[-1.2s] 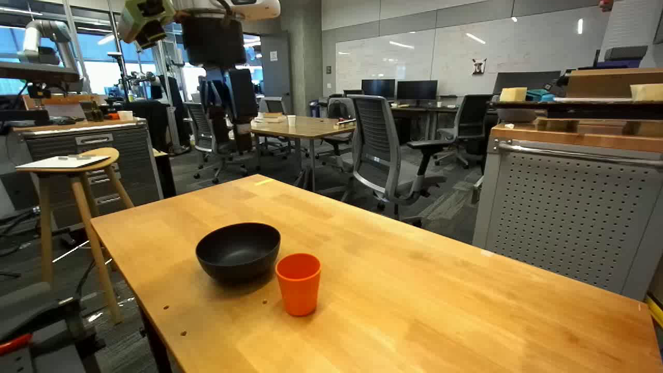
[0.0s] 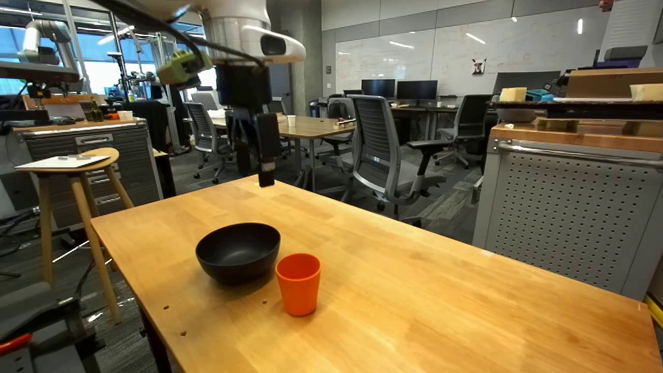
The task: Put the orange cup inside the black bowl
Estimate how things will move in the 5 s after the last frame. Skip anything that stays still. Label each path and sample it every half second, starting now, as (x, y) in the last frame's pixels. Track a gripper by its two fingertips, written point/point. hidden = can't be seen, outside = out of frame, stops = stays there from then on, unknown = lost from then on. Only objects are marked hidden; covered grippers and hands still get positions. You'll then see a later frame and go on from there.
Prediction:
orange cup: (298, 284) (298, 284) (298, 284) (294, 287) (286, 290) (275, 291) (270, 291) (269, 292) (262, 295) (259, 298) (253, 261)
gripper: (266, 183)/(245, 172) (309, 247)/(287, 229) (329, 268)/(306, 248) (328, 290)/(307, 266) (304, 298)/(299, 285) (301, 298)/(297, 285) (313, 286)/(300, 259) (300, 296)/(289, 266) (280, 309)/(272, 275) (261, 318)/(256, 289) (266, 290)/(259, 267)

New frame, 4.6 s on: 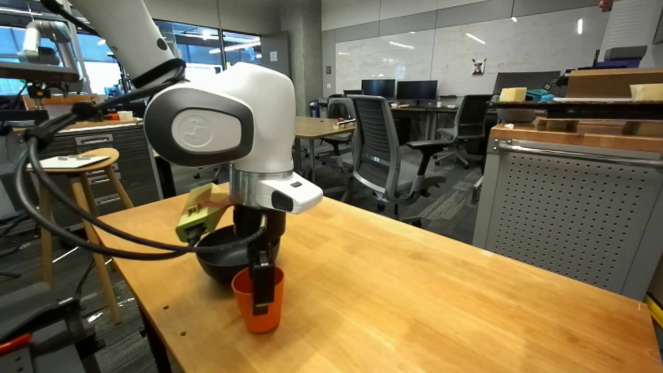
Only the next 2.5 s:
orange cup: (259, 298) (251, 252) (241, 212) (225, 225) (232, 247) (234, 249)
gripper: (261, 316)/(256, 288) (268, 274)/(260, 254) (246, 214)/(235, 206) (229, 232)/(216, 222) (244, 257)/(226, 244) (251, 235)/(231, 223)

